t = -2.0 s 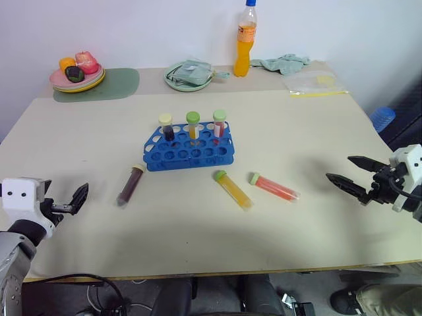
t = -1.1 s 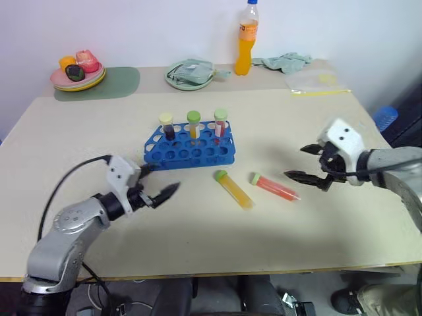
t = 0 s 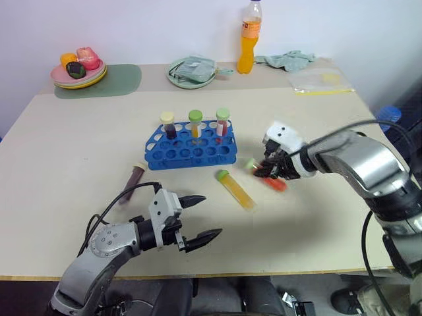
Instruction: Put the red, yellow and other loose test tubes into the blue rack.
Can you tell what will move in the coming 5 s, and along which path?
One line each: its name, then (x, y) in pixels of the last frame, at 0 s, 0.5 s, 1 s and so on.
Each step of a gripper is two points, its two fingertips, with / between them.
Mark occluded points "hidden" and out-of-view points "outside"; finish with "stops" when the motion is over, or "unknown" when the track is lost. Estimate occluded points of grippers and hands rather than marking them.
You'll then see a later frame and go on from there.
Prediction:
red test tube with light green cap: (266, 175) (212, 120) (207, 130) (212, 131) (218, 137) (218, 141) (218, 142) (218, 142) (218, 142) (218, 142) hidden
yellow test tube with green cap: (232, 190) (232, 190) (232, 190) (232, 190) (232, 190) (232, 190) (232, 190) (232, 190) (232, 190) (226, 186) (174, 144)
left gripper: (206, 197)/(222, 229) (176, 168)/(198, 184) (171, 168)/(194, 183) (170, 168)/(193, 183) (171, 167)/(195, 182) (160, 166)/(184, 182) (121, 145)/(148, 159) (153, 168)/(172, 189) (166, 195)/(181, 223) (174, 196)/(189, 225) (134, 181)/(158, 196)
right gripper: (253, 174)/(261, 163) (202, 111)/(216, 105) (198, 123)/(213, 119) (204, 123)/(217, 120) (205, 127)/(225, 119) (223, 128)/(245, 113) (225, 161)/(239, 139) (219, 177)/(233, 154) (213, 188)/(231, 169) (216, 182)/(228, 171) (166, 145)/(176, 134)

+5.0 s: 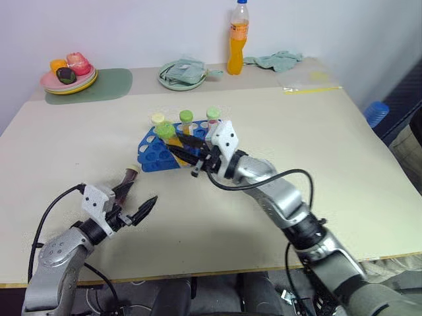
yellow test tube with green cap: (174, 144) (180, 130) (182, 135) (185, 140) (189, 146) stops
dark purple test tube with cream cap: (130, 186) (130, 186) (130, 186) (130, 186) (130, 186) (123, 179) (107, 163) (89, 113) (134, 126) (162, 136) (163, 145)
left gripper: (134, 181)/(158, 196) (148, 171)/(174, 187) (156, 171)/(181, 187) (157, 169)/(182, 184) (134, 161)/(161, 173) (102, 149)/(128, 156) (95, 150)/(114, 156) (81, 120)/(99, 122) (126, 130)/(141, 131) (153, 137)/(169, 137) (148, 143)/(173, 142)
right gripper: (166, 145)/(176, 134) (171, 128)/(182, 120) (173, 132)/(183, 124) (170, 134)/(187, 123) (161, 132)/(187, 111) (165, 138)/(189, 110) (181, 163)/(197, 133) (197, 180)/(209, 151) (200, 179)/(213, 152) (203, 178)/(216, 152) (206, 175)/(221, 150)

